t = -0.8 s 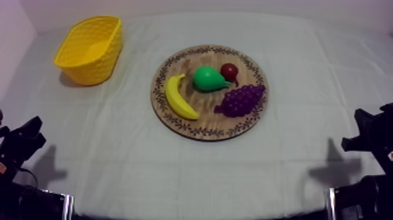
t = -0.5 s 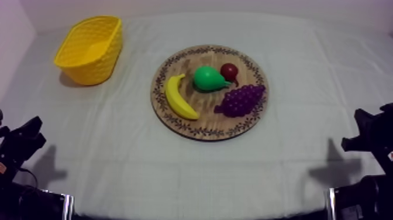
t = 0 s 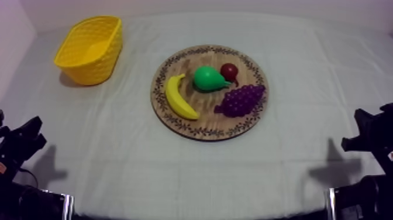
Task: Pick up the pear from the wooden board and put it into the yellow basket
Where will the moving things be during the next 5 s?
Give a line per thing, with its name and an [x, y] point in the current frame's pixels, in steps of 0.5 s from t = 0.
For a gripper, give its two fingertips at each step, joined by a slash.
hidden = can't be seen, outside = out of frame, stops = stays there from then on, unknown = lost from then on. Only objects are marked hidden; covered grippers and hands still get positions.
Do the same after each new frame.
robot's left gripper: [39, 122]/[39, 122] [37, 115]/[37, 115] [24, 34]/[24, 34] outside [170, 27]/[170, 27] [172, 42]/[176, 50] [162, 35]/[183, 73] [175, 41]/[192, 83] [189, 48]/[204, 87] [194, 66]/[211, 98] [202, 80]/[214, 101]

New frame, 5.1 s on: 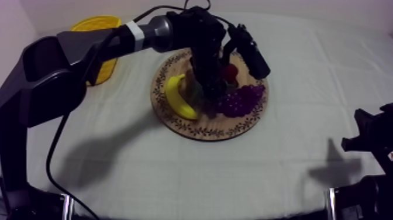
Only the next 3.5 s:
green pear: hidden [182, 22] [114, 26] [90, 40] [95, 52] stops
robot's left gripper: [201, 79]/[214, 99] [168, 25]/[185, 44] [89, 12]/[108, 22] [83, 49]/[101, 56] [81, 41]/[98, 47] [68, 38]/[68, 38] [37, 103]/[37, 103] [37, 122]/[37, 122]

